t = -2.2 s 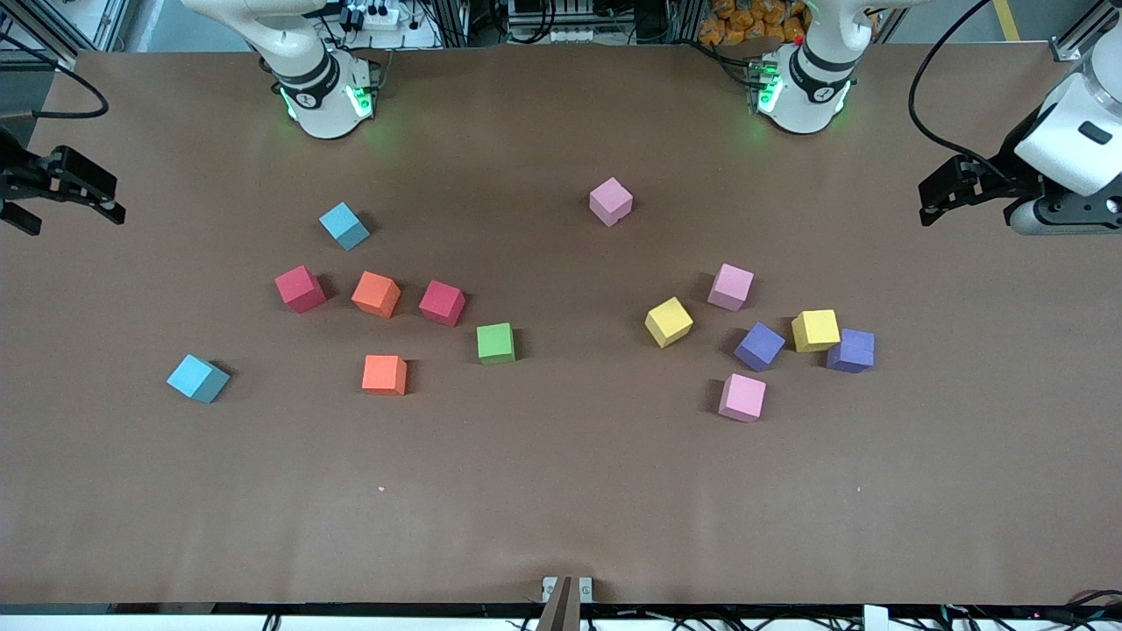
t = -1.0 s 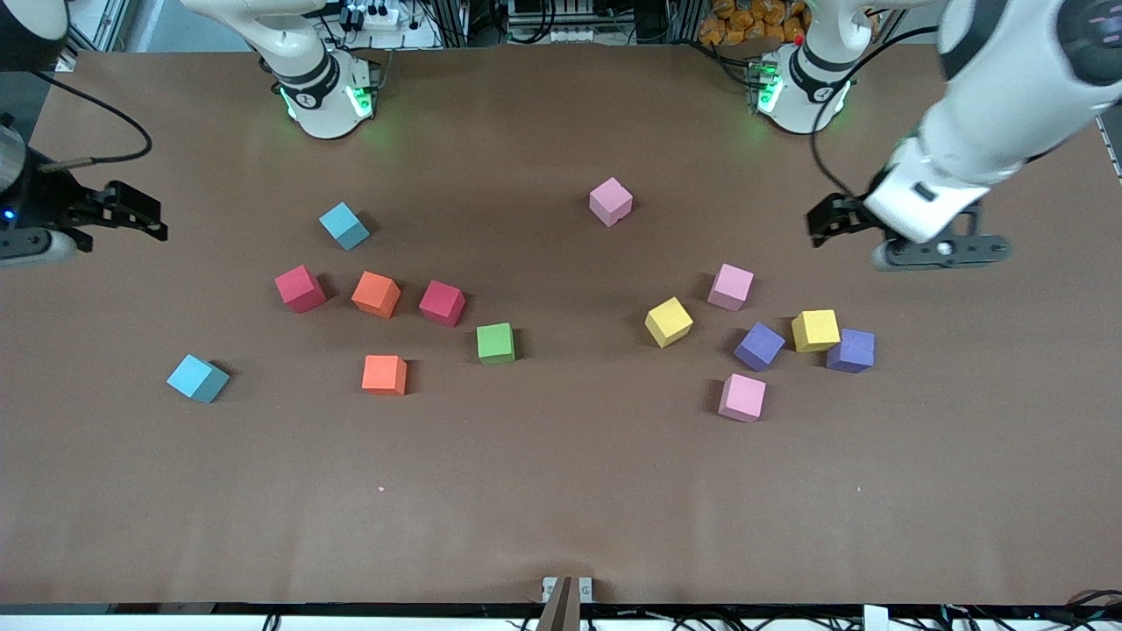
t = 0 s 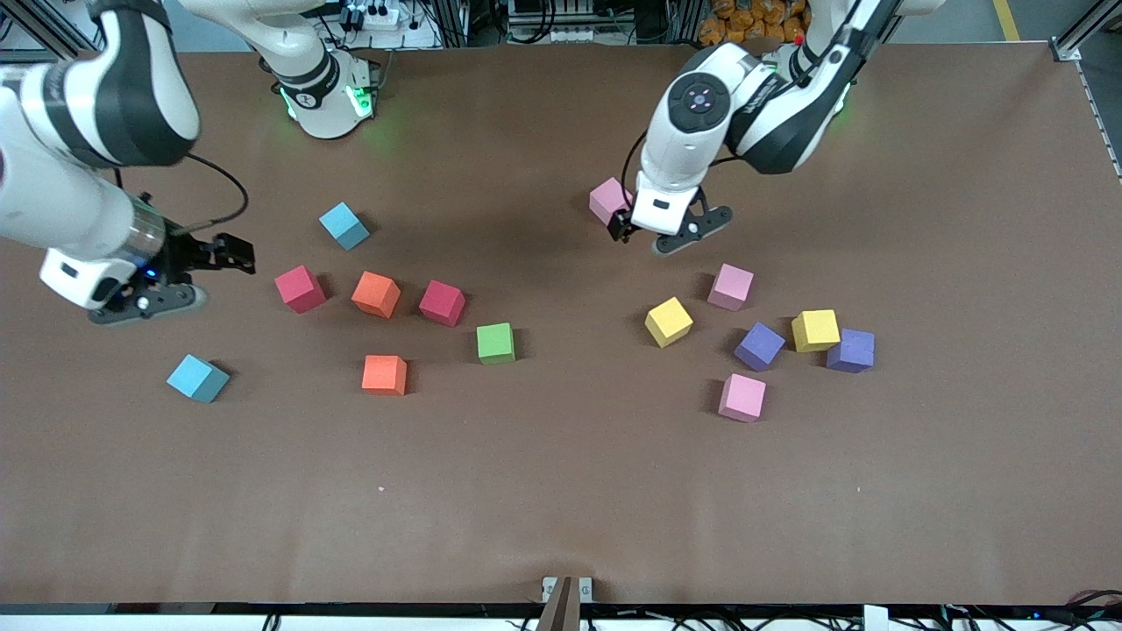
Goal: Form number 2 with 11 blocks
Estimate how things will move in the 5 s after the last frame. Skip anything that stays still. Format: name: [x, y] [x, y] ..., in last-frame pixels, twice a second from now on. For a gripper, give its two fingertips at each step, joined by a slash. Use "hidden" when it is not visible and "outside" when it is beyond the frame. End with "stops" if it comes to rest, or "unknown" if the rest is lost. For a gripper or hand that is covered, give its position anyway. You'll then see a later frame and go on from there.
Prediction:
pink block: [610, 202] [610, 202] [610, 202] [610, 202] [610, 202] hidden hidden hidden [563, 188] [563, 195] [563, 199]
red block: [442, 303] [442, 303] [442, 303] [442, 303] [442, 303] [442, 303] [441, 304] [431, 304] [397, 302] [366, 301] [354, 301]
robot's left gripper: [624, 239]/[667, 217] [596, 229]/[632, 204] [596, 220]/[630, 193] [597, 216]/[630, 191] [594, 215]/[627, 191] [589, 212]/[611, 198] [568, 189]/[594, 186] [558, 182]/[584, 186] [549, 180]/[575, 183] [550, 193]/[576, 194] [548, 199]/[575, 199]
robot's right gripper: [195, 283]/[252, 270] [268, 311]/[321, 305] [317, 314]/[366, 324] [374, 305]/[417, 322] [409, 305]/[450, 320] [420, 295]/[461, 309] [416, 288]/[456, 301] [423, 296]/[449, 305] [381, 293]/[409, 298] [343, 298]/[372, 293] [339, 296]/[366, 282]

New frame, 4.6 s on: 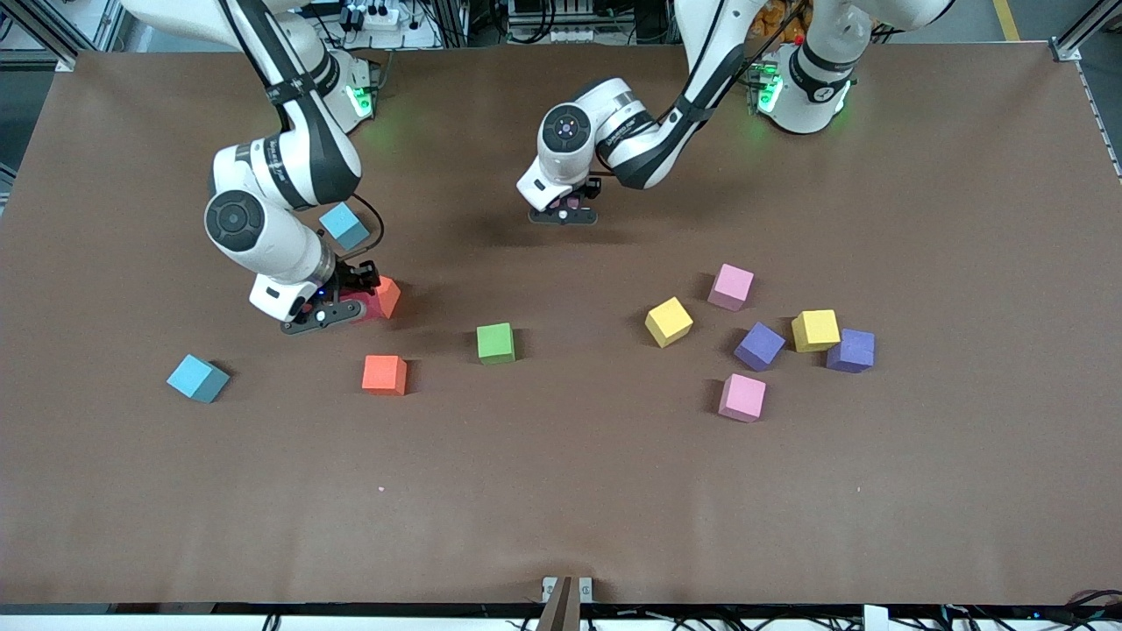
red block: [359, 301] [352, 302] [340, 309] [395, 293] [476, 246] [524, 215] [528, 203] stops
robot's left gripper: [549, 197]/[576, 198] [546, 200]/[576, 200] [548, 212]/[593, 208] [597, 246]/[646, 237] [654, 300]/[701, 283] [659, 330]/[704, 311] [658, 338]/[701, 318] [655, 336]/[696, 316] [653, 334]/[685, 318] [652, 337]/[676, 323] [646, 336]/[666, 317]
robot's right gripper: [340, 299]/[369, 290] [335, 299]/[361, 284] [320, 308]/[347, 292] [366, 296]/[389, 276] [462, 250]/[473, 226] [516, 224]/[520, 201] [520, 214]/[521, 191] [521, 213]/[523, 190] stops

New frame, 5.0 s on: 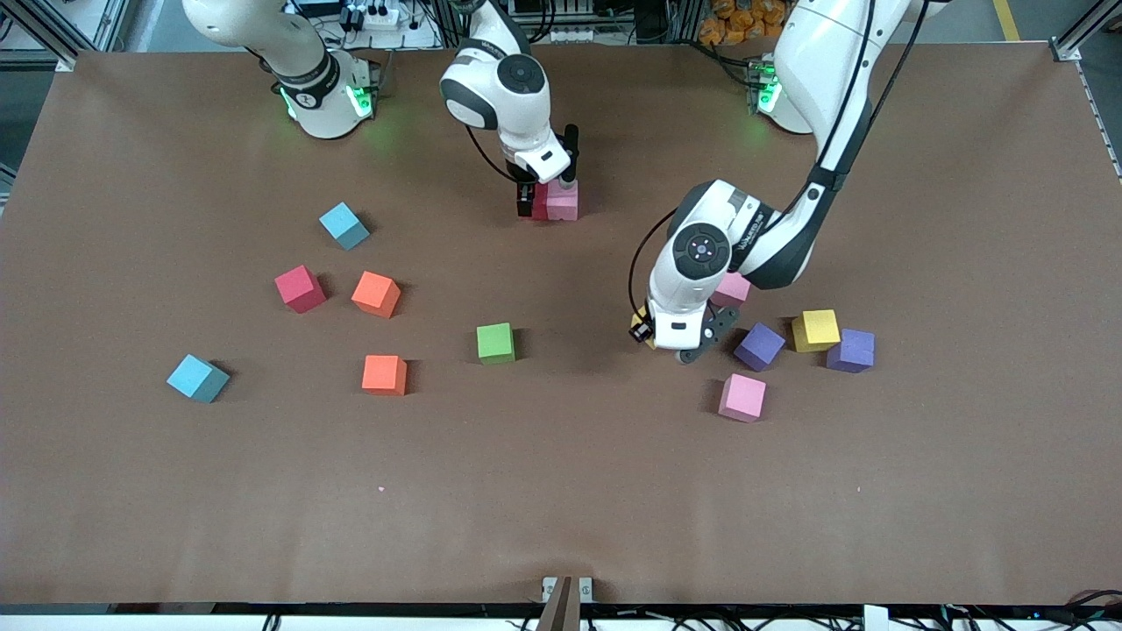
yellow block: [652, 324] [636, 315] [620, 291] [604, 264] [595, 240] [593, 224] [594, 214] [593, 210] [593, 206] [591, 202] [589, 196]
robot's left gripper: [644, 335]/[665, 316] [631, 327]/[644, 303] [621, 310]/[627, 283] [598, 276]/[598, 249] [598, 258]/[596, 233] [594, 239]/[591, 214] [597, 232]/[596, 208] [592, 223]/[591, 198] [594, 221]/[593, 197] [592, 219]/[592, 195] [588, 214]/[589, 187]
robot's right gripper: [526, 215]/[529, 184] [526, 213]/[530, 176] [519, 198]/[530, 160] [441, 250]/[471, 213] [346, 296]/[391, 273] [372, 322]/[421, 311] [443, 324]/[490, 320] [472, 334]/[518, 334] [468, 347]/[514, 346] [473, 349]/[518, 347] [482, 348]/[517, 346]

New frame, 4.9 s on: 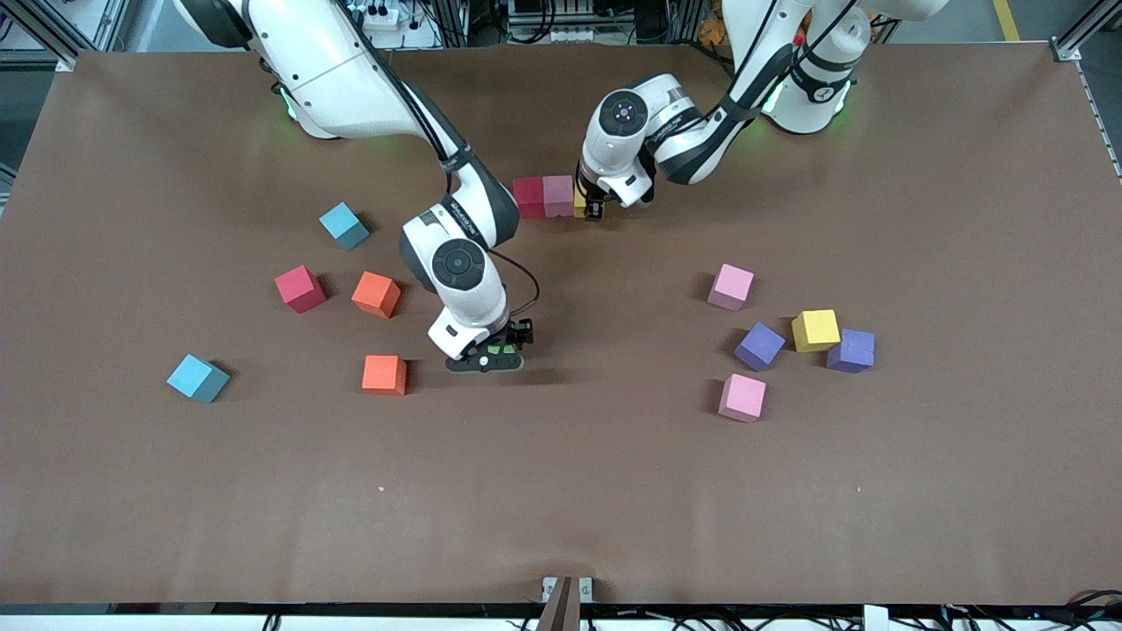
green block: [498, 342] [500, 342] [512, 337] [535, 305] [561, 266] [586, 229] stops
robot's left gripper: [589, 214]/[589, 189] [583, 213]/[587, 174] [610, 230]/[614, 189] [697, 303]/[712, 261] [748, 332]/[780, 301] [785, 337]/[827, 317] [739, 323]/[784, 310] [719, 301]/[766, 305] [706, 290]/[752, 305] [708, 281]/[751, 300] [710, 275]/[752, 292]
robot's right gripper: [479, 348]/[518, 346] [484, 346]/[513, 344] [491, 339]/[522, 339] [541, 298]/[570, 298] [563, 258]/[592, 260] [572, 231]/[599, 233] [572, 228]/[599, 230] [573, 228]/[600, 230] [574, 227]/[602, 229] [569, 224]/[611, 228] [560, 221]/[605, 226]

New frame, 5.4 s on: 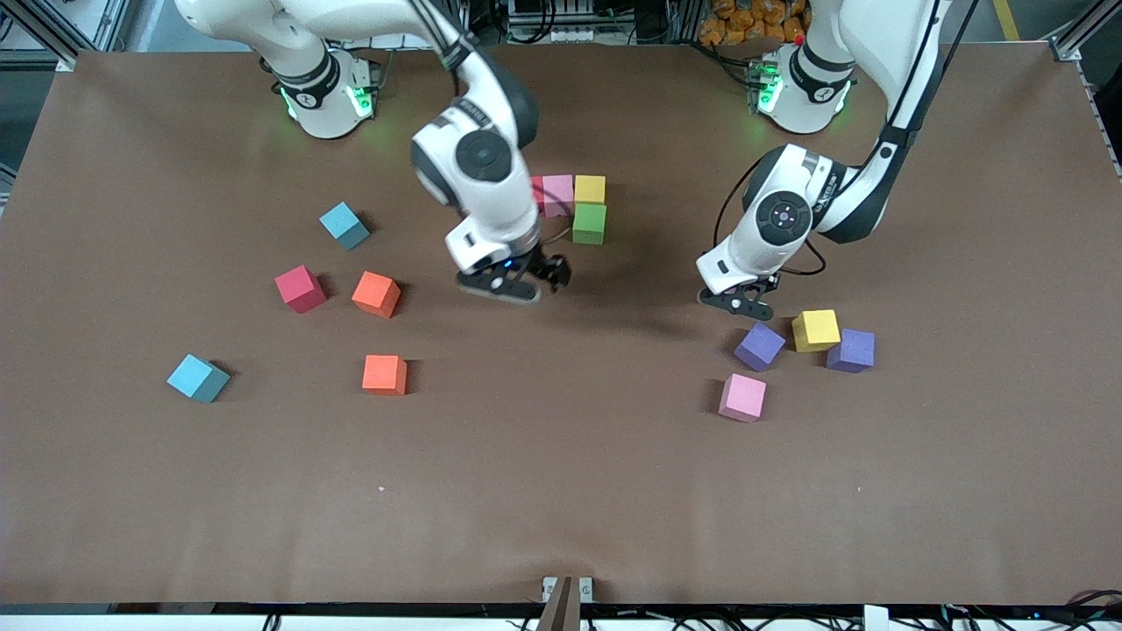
pink block: [731, 287] [671, 288] [612, 289] [597, 280] [591, 268] [588, 258] stops
robot's left gripper: [715, 281]/[741, 288] [648, 285]/[676, 287] [593, 284]/[621, 284] [581, 272]/[606, 271] [573, 259]/[598, 258] [573, 252]/[598, 252] [573, 247]/[609, 246] [572, 264]/[617, 258] [639, 322]/[687, 313] [696, 348]/[747, 357] [741, 336]/[785, 360]
robot's right gripper: [506, 278]/[553, 288] [407, 334]/[453, 347] [335, 347]/[382, 361] [262, 358]/[307, 374] [243, 361]/[289, 375] [289, 362]/[337, 369] [337, 359]/[385, 360] [356, 367]/[402, 367] [358, 374]/[403, 374] [363, 372]/[405, 372] [376, 369]/[405, 366]

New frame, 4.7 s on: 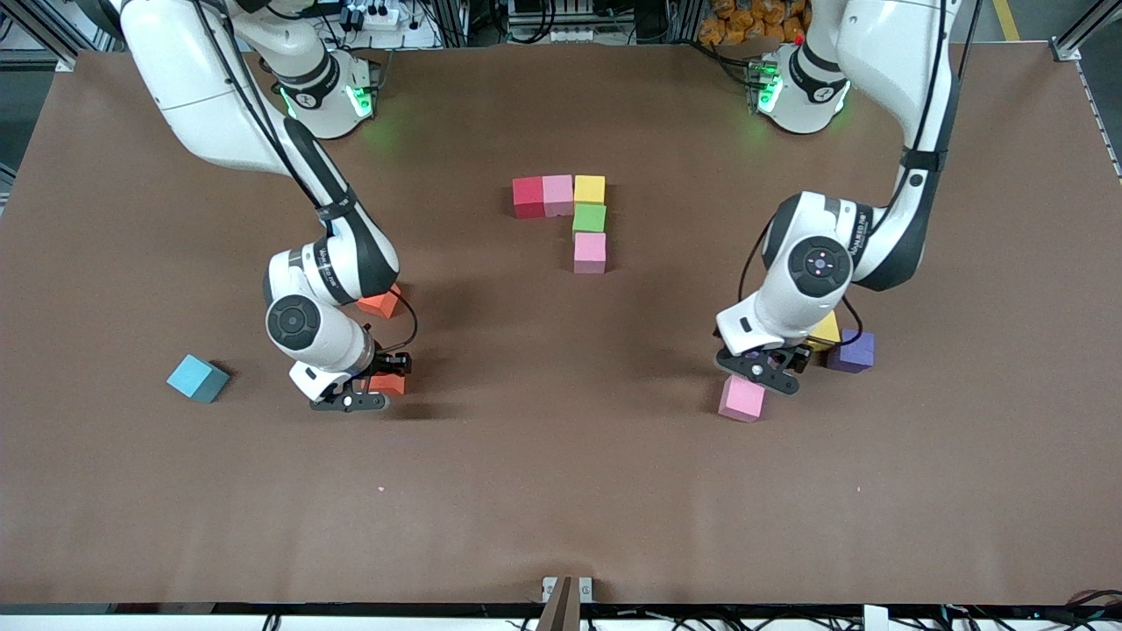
orange block: [384, 375] [416, 348] [452, 319] hidden hidden [552, 251] stops
purple block: hidden [759, 345] [759, 345] [759, 345] hidden hidden [740, 365] [710, 359] [677, 347] [656, 332] [630, 318]
robot's left gripper: [728, 347]/[776, 367] [740, 328]/[783, 353] [749, 321]/[790, 349] [745, 325]/[786, 352] [743, 330]/[783, 356] [745, 336]/[774, 354] [738, 352]/[766, 366] [695, 349]/[725, 359] [657, 340]/[688, 344] [640, 327]/[671, 325] [612, 316]/[641, 307]
robot's right gripper: [370, 373]/[400, 372] [390, 350]/[419, 344] [472, 300]/[497, 286] [522, 265]/[538, 243] [529, 267]/[537, 243] [546, 262]/[549, 237] [547, 265]/[550, 240] [550, 268]/[553, 244] [550, 276]/[555, 237] [523, 274]/[533, 232] [373, 343]/[407, 303]

